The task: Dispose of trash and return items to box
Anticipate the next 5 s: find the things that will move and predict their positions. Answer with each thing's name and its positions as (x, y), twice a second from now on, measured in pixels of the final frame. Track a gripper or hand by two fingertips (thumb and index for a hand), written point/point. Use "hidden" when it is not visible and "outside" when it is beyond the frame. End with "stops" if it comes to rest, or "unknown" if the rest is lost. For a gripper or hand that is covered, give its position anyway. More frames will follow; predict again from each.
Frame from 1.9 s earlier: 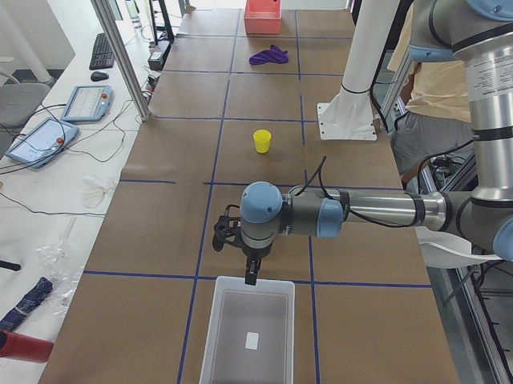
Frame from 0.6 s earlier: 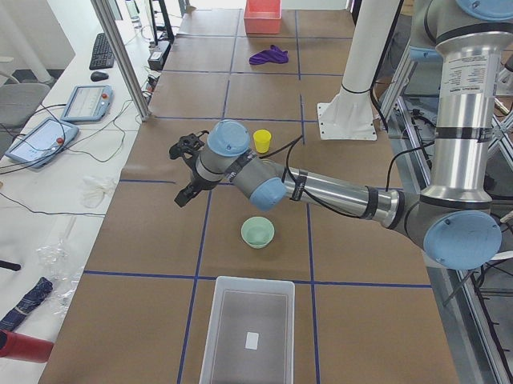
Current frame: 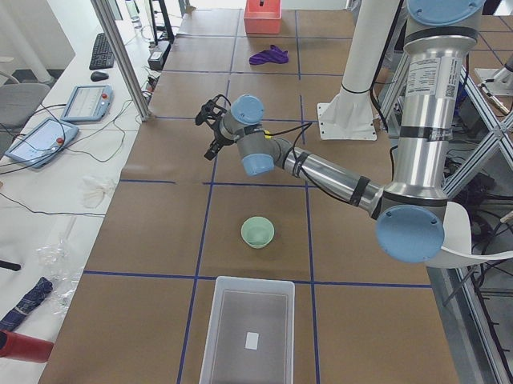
yellow cup: (262, 141) (262, 141) (260, 138) (257, 136) (254, 133) (243, 156) (233, 191) (241, 256) (253, 282) (267, 301) (261, 309)
hand on the right: outside outside outside outside outside outside outside outside outside (88, 17)/(96, 21) (77, 14)/(82, 18)
robot's left gripper: (209, 155)/(223, 137) (243, 147)/(246, 129) (262, 150)/(260, 139) (263, 146)/(262, 143) (257, 140)/(257, 140) (234, 146)/(234, 146) (225, 191)/(225, 190) (227, 258)/(228, 257) (249, 291)/(250, 290) (258, 302)/(259, 301) (266, 294)/(267, 293)

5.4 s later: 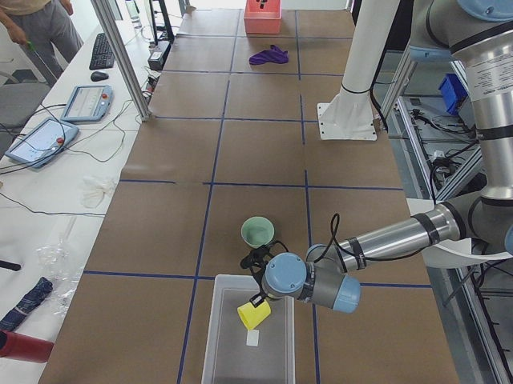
yellow cup: (254, 314) (254, 320) (253, 326) stops
purple cloth: (269, 56) (269, 56) (269, 56) (269, 56) (269, 56) (268, 52) (264, 38) (260, 23) (263, 20) (267, 18) (271, 17)
reacher stick with green handle: (45, 64) (40, 54) (35, 44) (52, 62) (73, 90) (86, 109) (87, 112) stops
hand on the left: (28, 42)/(26, 46) outside outside (30, 22)/(30, 31) (41, 42)/(41, 53) (50, 67)/(51, 78) (46, 81)/(44, 91) (42, 95)/(38, 103) outside outside outside
hand on the right: (68, 11)/(71, 15) (70, 17)/(73, 22) (72, 24)/(76, 29) (79, 28)/(82, 33) (71, 33)/(75, 38) (60, 37)/(64, 42) outside outside outside outside outside
robot's left gripper: (264, 296)/(270, 291) (256, 287)/(265, 280) (223, 259)/(246, 242) (205, 242)/(229, 226) (202, 239)/(227, 223) (202, 238)/(226, 222) (202, 236)/(226, 220) (201, 230)/(224, 213) (195, 217)/(217, 198) (194, 212)/(213, 193) (214, 225)/(228, 206)
robot's right gripper: (262, 10)/(258, 4) (262, 10)/(258, 4) (262, 19)/(260, 13) (266, 46)/(265, 38) (271, 58)/(268, 49) (271, 59)/(270, 56) (269, 51)/(268, 51) (262, 20)/(262, 19) outside outside (260, 12)/(258, 7)

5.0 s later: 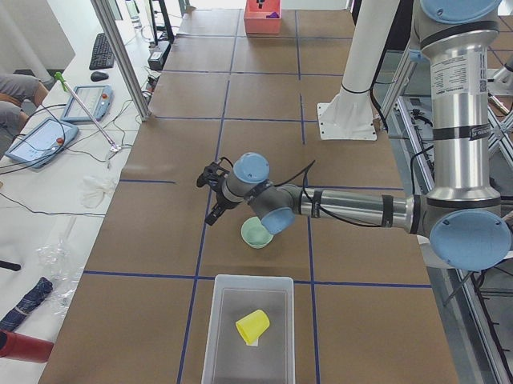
yellow cup: (253, 327) (253, 327) (253, 327) (254, 328) (254, 328) (255, 329) (256, 330) (262, 335) (268, 339) stops
pale green bowl: (257, 232) (257, 232) (257, 232) hidden hidden hidden (249, 274) (247, 292) (246, 310) (238, 323) (235, 326)
robot's left gripper: (212, 223)/(227, 204) (235, 246)/(245, 228) (246, 249)/(252, 235) (252, 238)/(252, 238) (260, 226)/(261, 225) (246, 249)/(247, 248) (232, 290)/(233, 289) (222, 314)/(223, 313) (228, 315)/(231, 311) (220, 304)/(235, 289) (206, 276)/(223, 252)

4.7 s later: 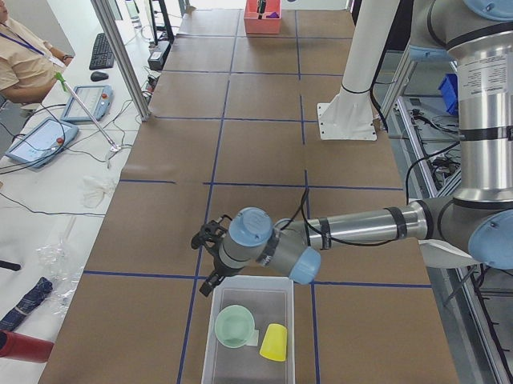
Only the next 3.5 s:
yellow cup: (274, 342) (268, 341) (265, 340) stops
hand on the left: (59, 72)/(63, 73) (59, 70)/(63, 69) (47, 60)/(50, 58) (30, 46)/(28, 43) (12, 32)/(7, 28) (10, 33)/(4, 29) (11, 36)/(4, 34) (11, 38)/(4, 37)
hand on the right: (65, 60)/(70, 63) (65, 59)/(70, 63) (53, 51)/(55, 53) (33, 39)/(31, 38) (14, 26)/(7, 23) (10, 24)/(3, 20) stops
robot's left gripper: (208, 290)/(228, 268) (215, 278)/(229, 252) (232, 281)/(244, 254) (230, 284)/(241, 256) (233, 285)/(241, 256) (228, 277)/(237, 248) stops
robot's right gripper: (260, 21)/(259, 15) (266, 21)/(266, 15) (271, 15)/(270, 9) (271, 12)/(270, 5) stops

